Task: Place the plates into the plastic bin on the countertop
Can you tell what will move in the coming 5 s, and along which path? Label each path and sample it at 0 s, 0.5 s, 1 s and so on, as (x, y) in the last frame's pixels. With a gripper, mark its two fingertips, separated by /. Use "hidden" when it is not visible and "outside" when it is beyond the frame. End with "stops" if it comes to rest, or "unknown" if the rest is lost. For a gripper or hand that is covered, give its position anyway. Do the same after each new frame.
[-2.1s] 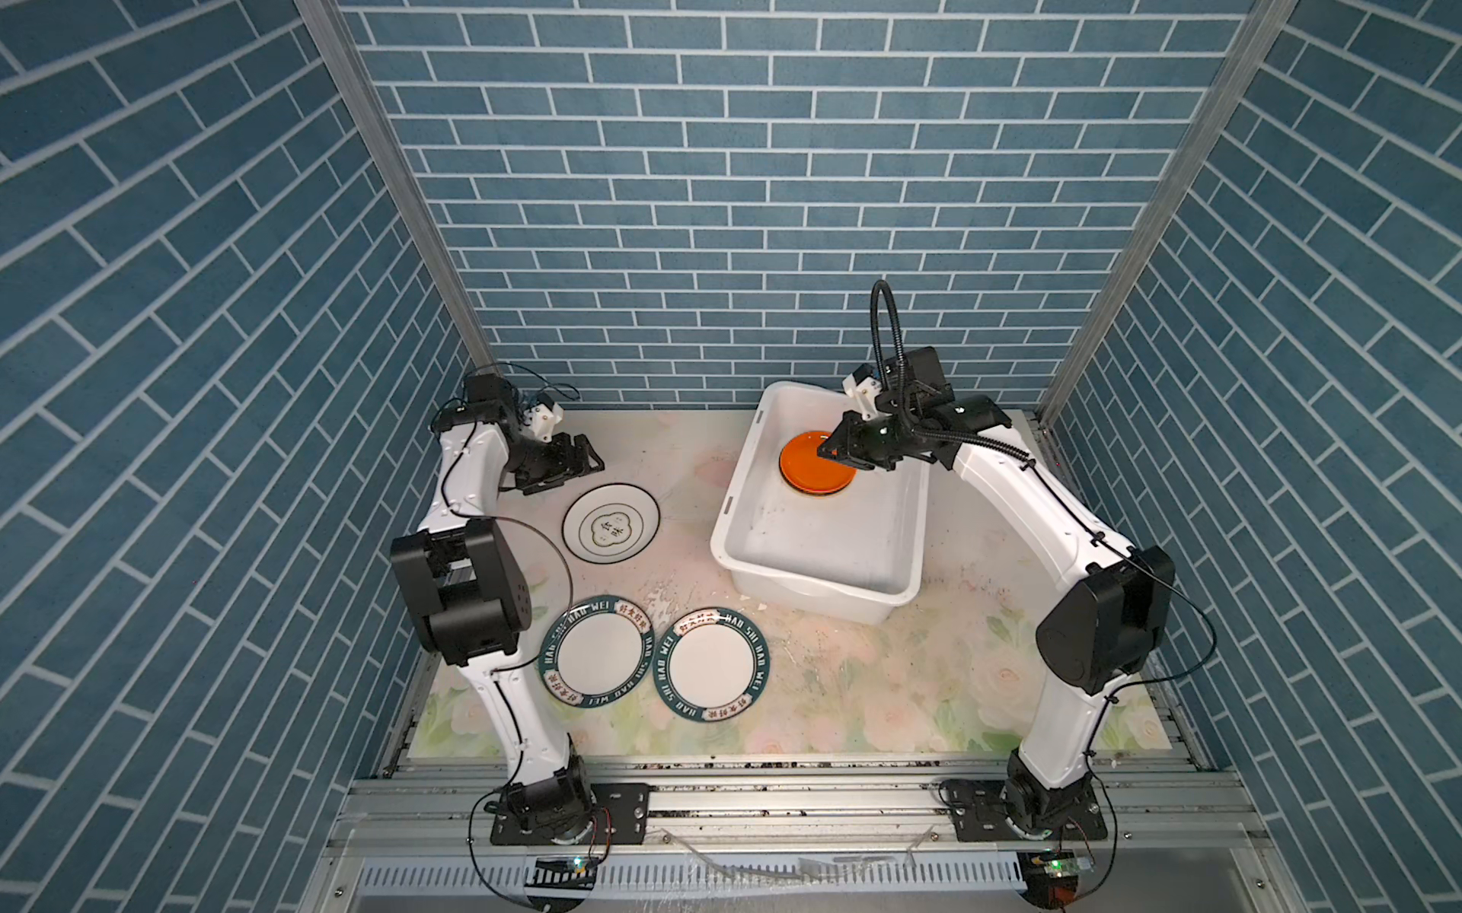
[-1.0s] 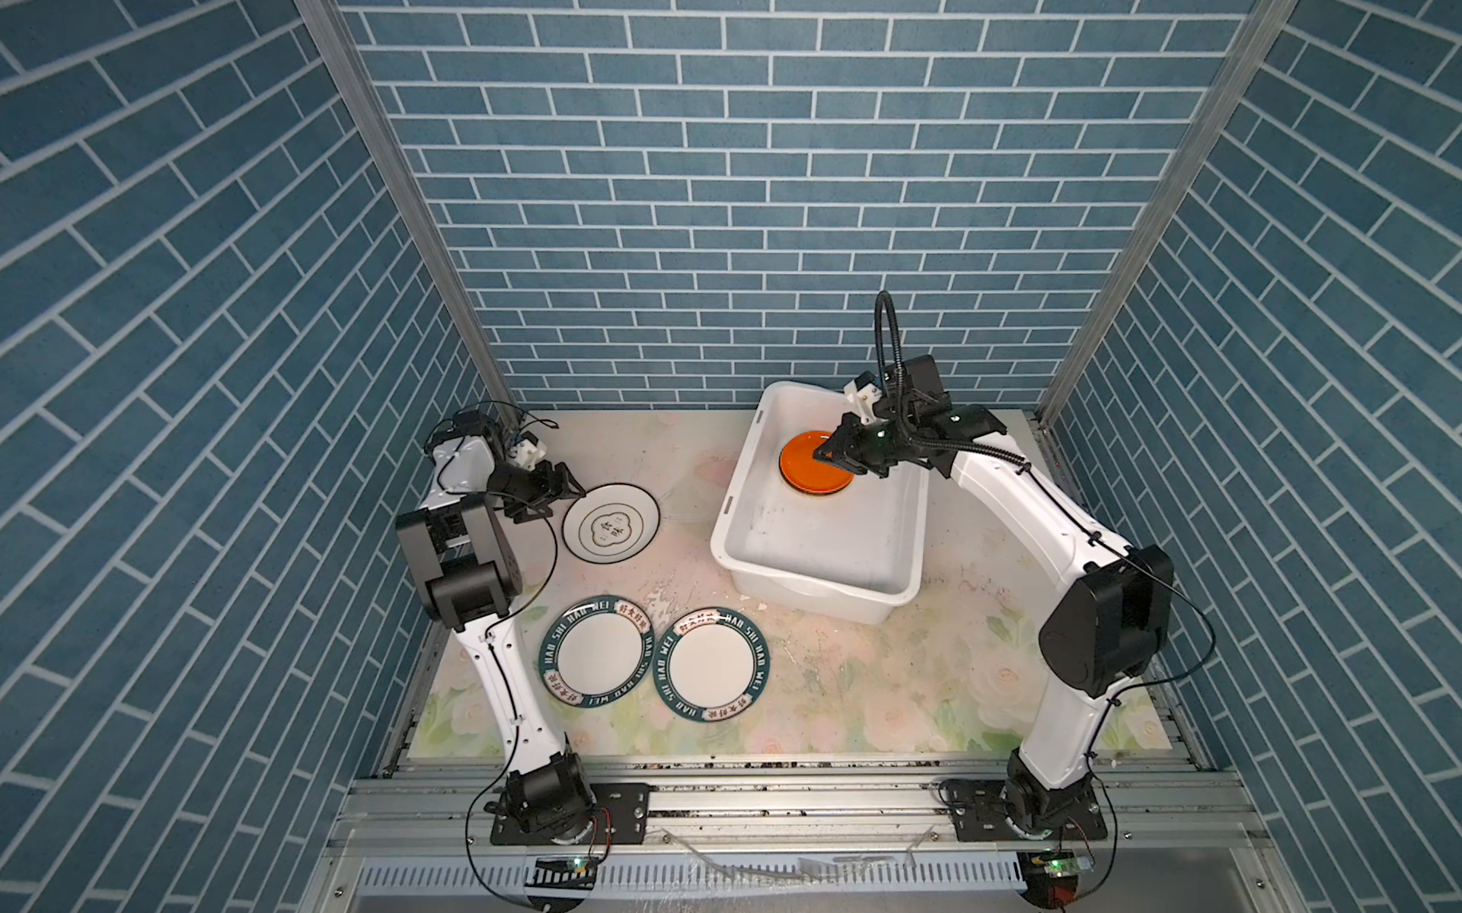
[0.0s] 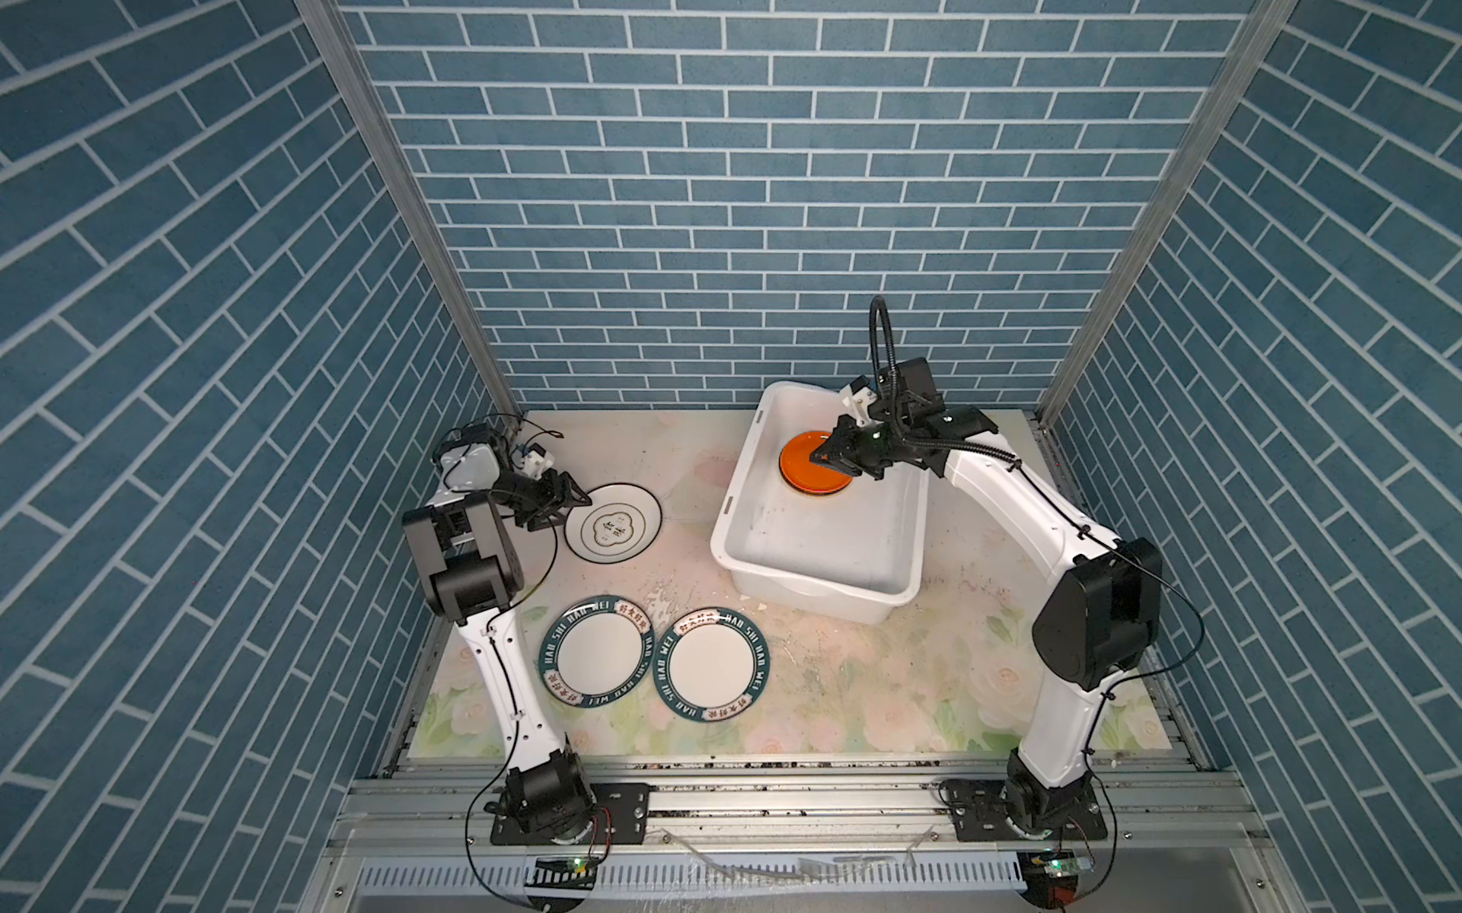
white plate with thin black rim: (612, 523) (619, 523) (627, 522) (635, 520) (643, 520) (643, 512) (632, 472) (630, 426) (686, 433) (715, 435) (721, 438)
robot's left gripper: (566, 520)/(590, 502) (576, 522)/(593, 508) (588, 522)/(597, 514) (597, 528)/(605, 519) (604, 528)/(608, 525) (604, 518)/(606, 517) (588, 479)/(590, 477) (576, 418)/(578, 417) (645, 424)/(647, 424) (670, 424)/(672, 424) (673, 427)/(675, 426)
robot's right gripper: (812, 457)/(813, 457) (809, 449)/(810, 449) (805, 454)/(805, 454) (802, 451)/(803, 451) (800, 451)/(800, 451) (798, 449)/(798, 449) (795, 436)/(796, 437) (778, 402)/(783, 405) (758, 421)/(765, 425) (770, 428)/(774, 431) (771, 433)/(772, 434)

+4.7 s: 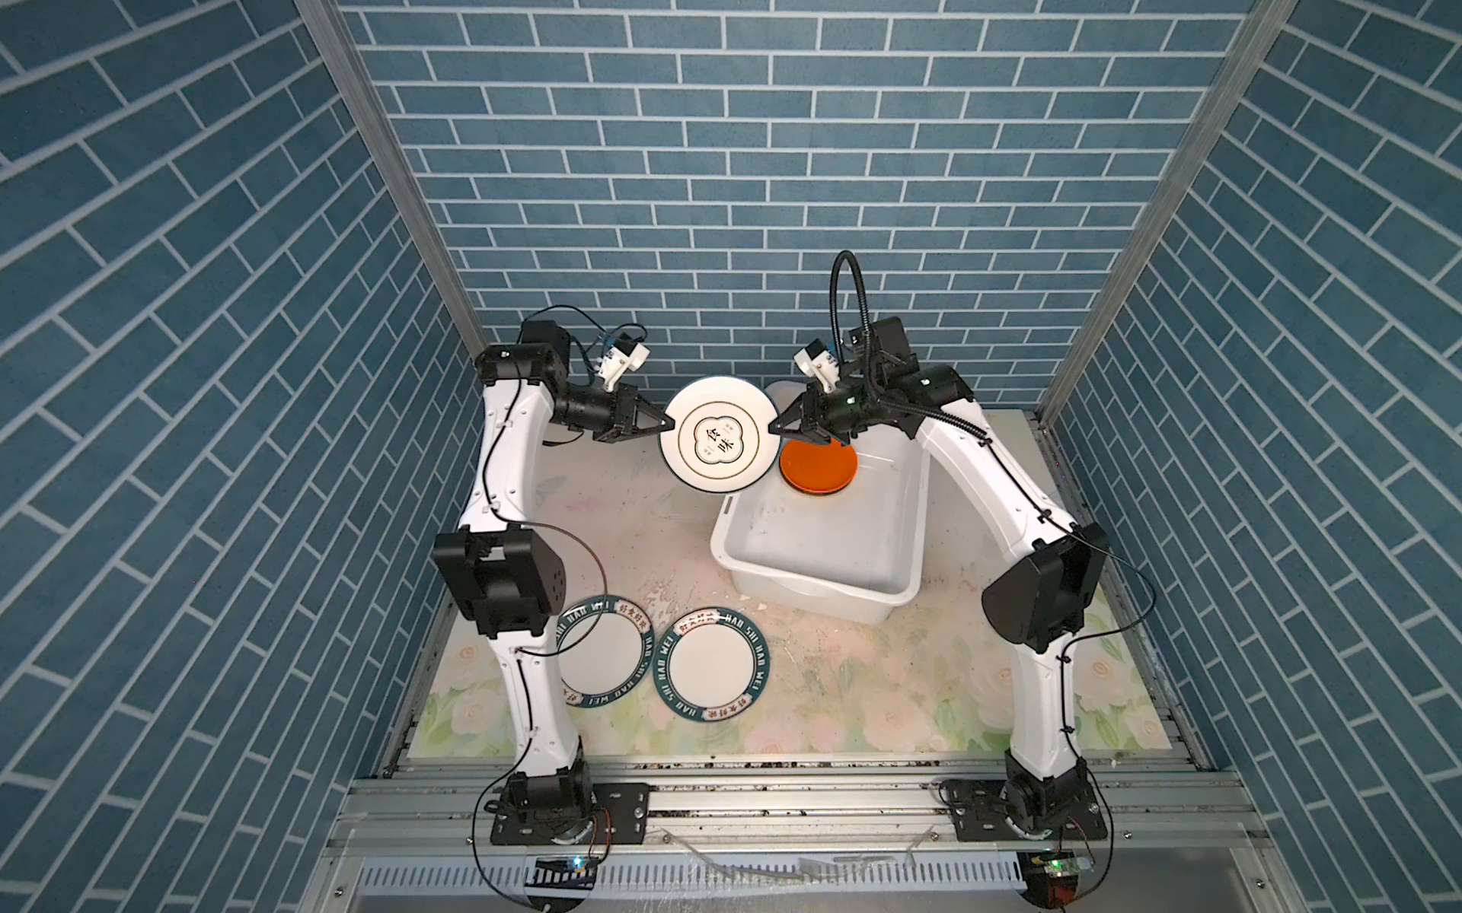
white plate with thin black rim: (720, 434) (722, 441) (752, 427) (804, 459) (804, 503) (793, 525) (793, 536) stops
robot's left gripper: (672, 425)/(673, 424) (675, 429)/(677, 428) (664, 432)/(684, 424) (626, 404)/(656, 412) (628, 399)/(660, 411) (643, 406)/(676, 420) stops
robot's right gripper: (769, 429)/(772, 430) (772, 436)/(774, 437) (802, 428)/(803, 429) (851, 457)/(852, 457) (849, 494)/(851, 494) (833, 512)/(835, 512) (832, 523)/(833, 523) (833, 522)/(834, 523) (833, 525)/(836, 525) (838, 531)/(843, 531) (842, 536)/(849, 536)

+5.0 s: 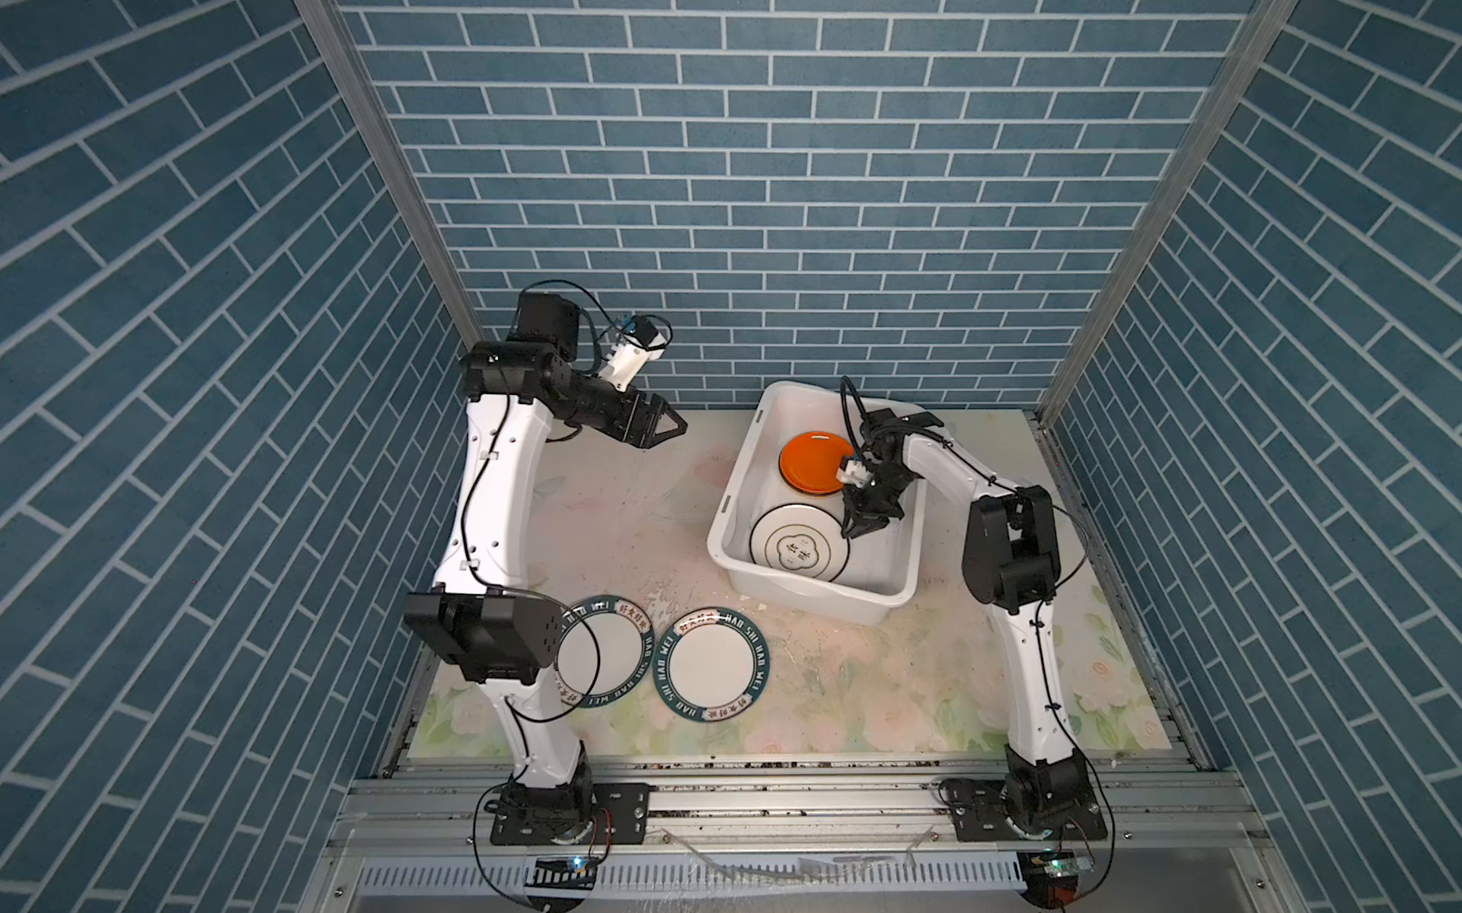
robot's left gripper: (651, 414)/(684, 429) (615, 452)/(650, 461) (577, 541)/(611, 544) (550, 591)/(579, 585) (533, 631)/(564, 623) (518, 640)/(552, 637) (531, 643)/(554, 638) (537, 644)/(555, 639) (550, 648)/(564, 644) (554, 646)/(560, 644) (554, 629)/(557, 628)
robot's right gripper: (842, 536)/(849, 536) (842, 514)/(849, 514) (835, 464)/(841, 465) (830, 446)/(835, 448) stops

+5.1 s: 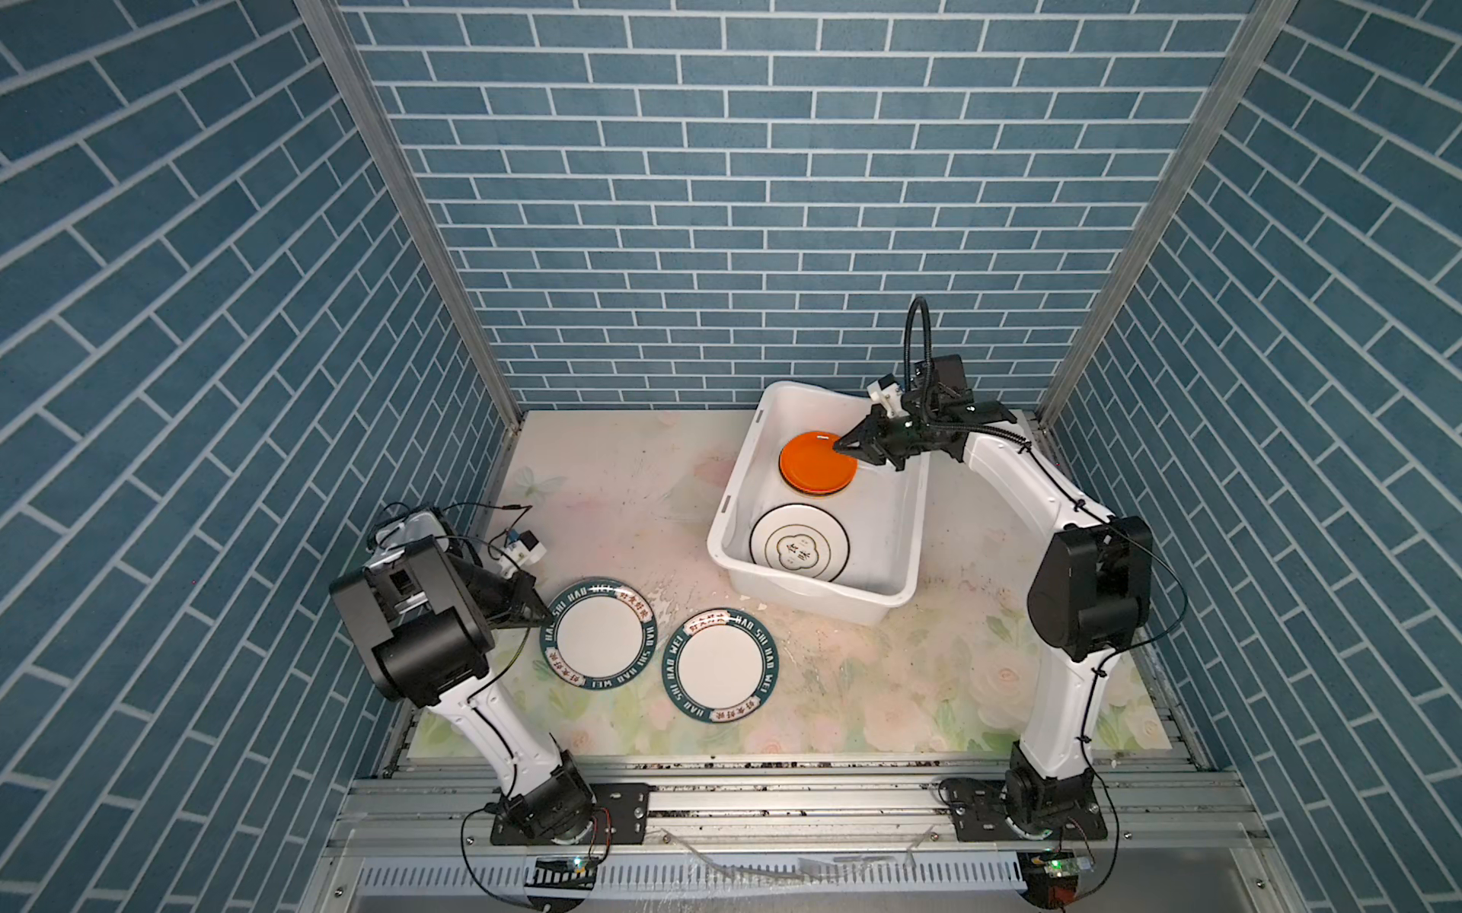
green-rimmed plate with lettering: (599, 632) (571, 568) (608, 491) (663, 463) (705, 470) (712, 481) (718, 478) (726, 475) (727, 478) (729, 481) (764, 476)
robot's left gripper: (550, 623)/(553, 622) (520, 558)/(523, 557) (552, 475)/(555, 475) (613, 440)/(615, 441) (657, 446)/(659, 446) (663, 455)/(665, 456) (667, 453)/(669, 454) (676, 452)/(677, 452) (680, 452)/(682, 453) (677, 454)/(691, 456) (662, 454)/(685, 459)
robot's right gripper: (834, 446)/(835, 447) (829, 429)/(832, 431) (806, 417)/(810, 420) (771, 425)/(777, 429) (755, 436)/(762, 439) (781, 432)/(790, 435) (777, 426)/(784, 431) (772, 440)/(779, 444) (771, 447)/(774, 449) (772, 453)/(773, 454) (801, 460)/(802, 460)

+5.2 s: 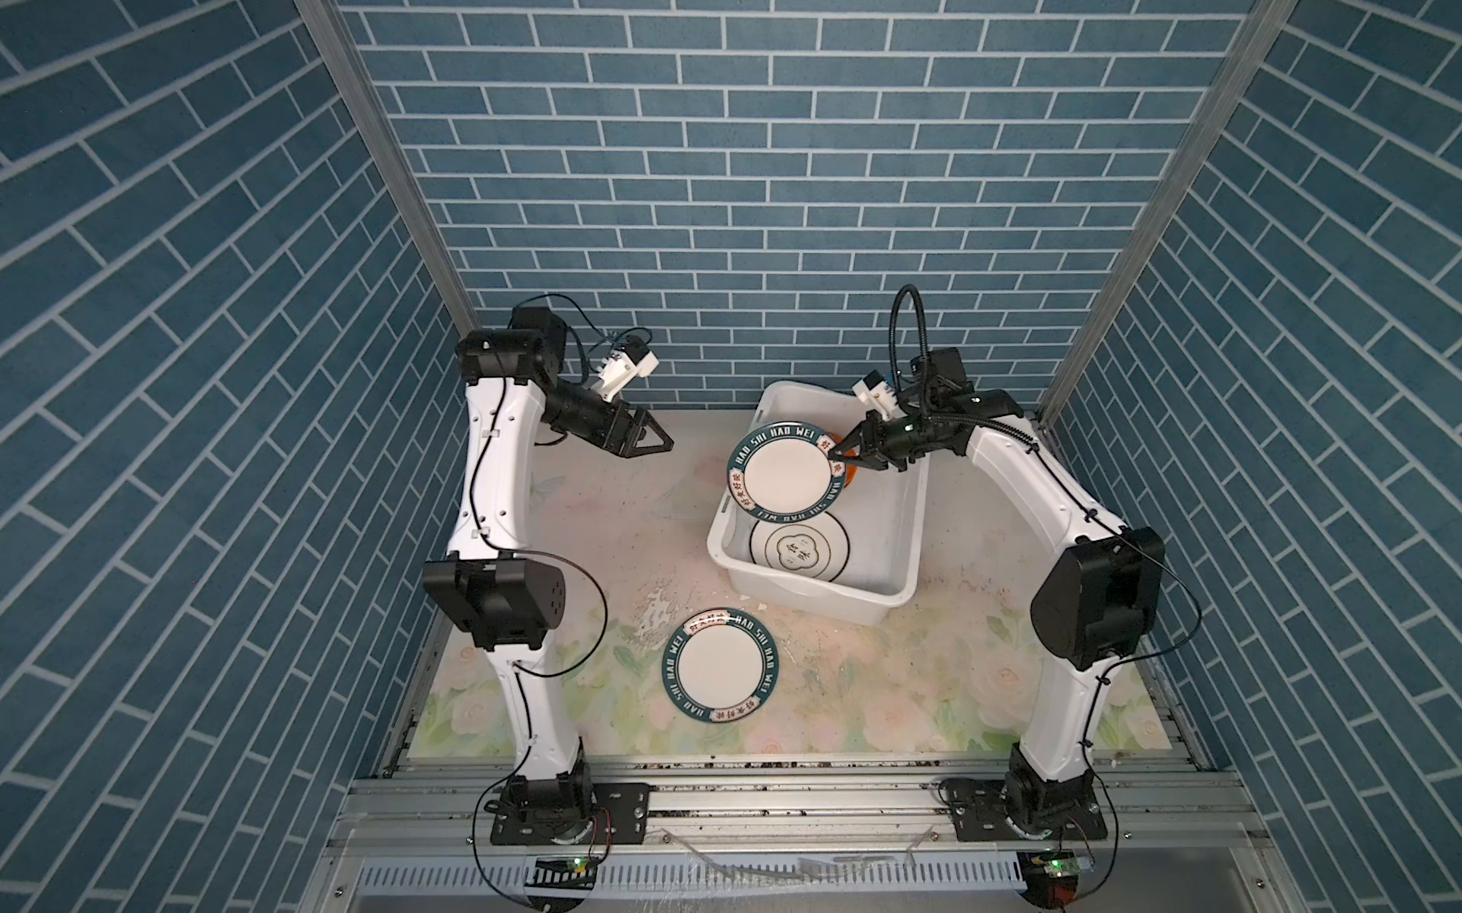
green-rimmed plate with lettering: (786, 472) (810, 500) (810, 512) (808, 522) (806, 532) (809, 532) (809, 535) (811, 537) (809, 540) stops
robot's left gripper: (644, 435)/(671, 446) (633, 440)/(663, 455) (635, 447)/(665, 460) (635, 450)/(665, 464) (635, 451)/(665, 464) (636, 452)/(666, 466) (636, 453)/(666, 467) stops
robot's right gripper: (829, 456)/(830, 457) (849, 477)/(850, 478) (847, 491)/(848, 491) (841, 497)/(843, 497) (839, 508)/(840, 508) (840, 507)/(841, 507) (840, 509)/(842, 509) (842, 513)/(845, 513) (845, 518)/(849, 519) stops

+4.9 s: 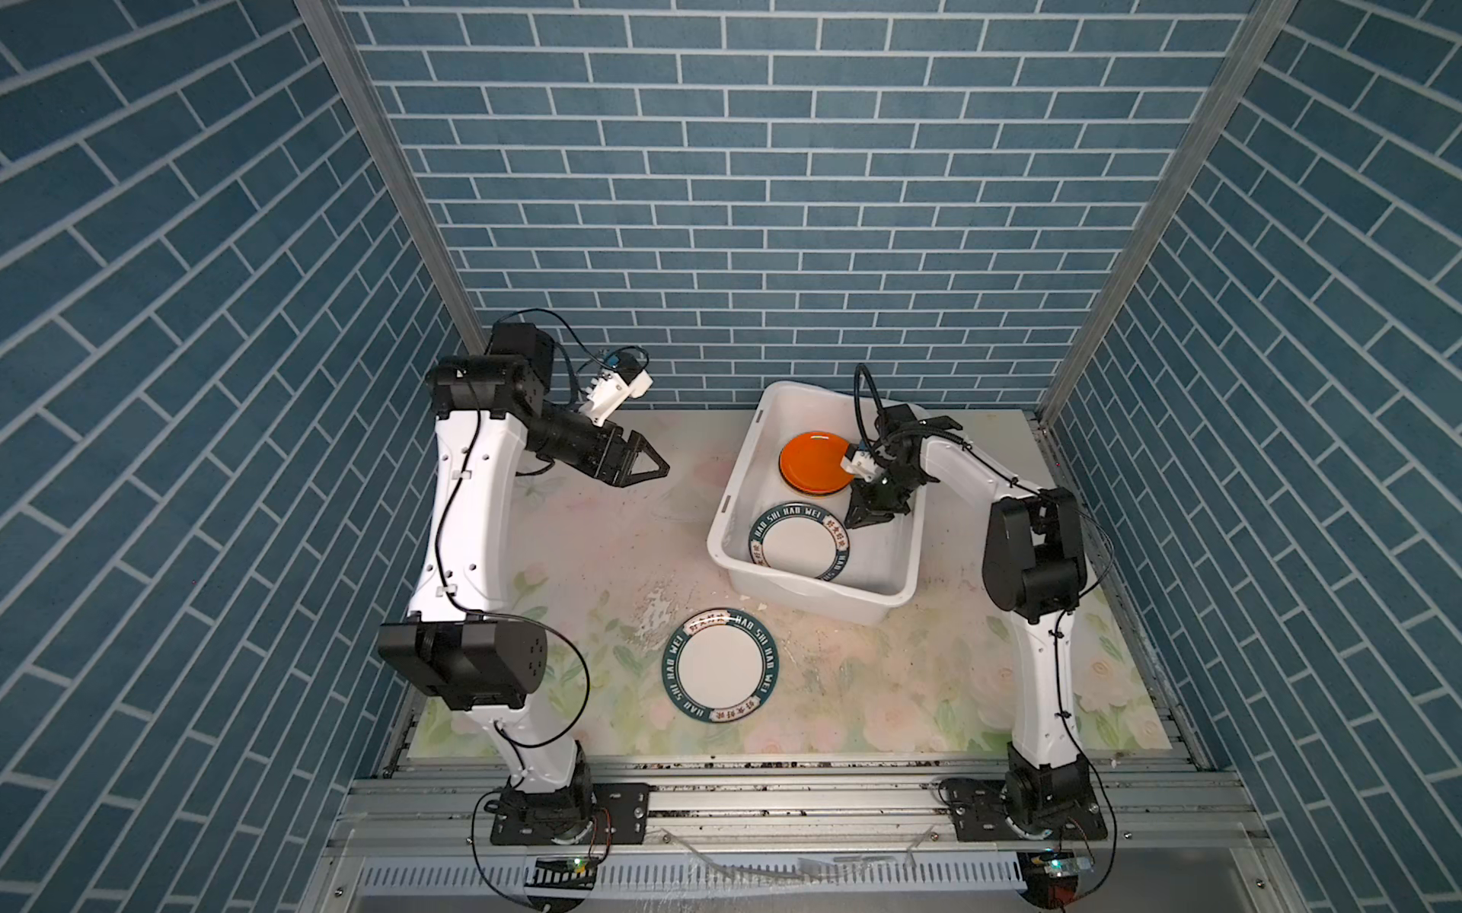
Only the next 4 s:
robot's left gripper: (636, 458)/(666, 471) (641, 529)/(671, 531) (641, 594)/(666, 598) (655, 606)/(678, 606) (665, 624)/(687, 623) (676, 639)/(693, 637) stops
robot's right gripper: (847, 525)/(851, 525) (844, 490)/(849, 490) (848, 457)/(852, 459) (850, 464)/(853, 465) (852, 473)/(856, 474) stops

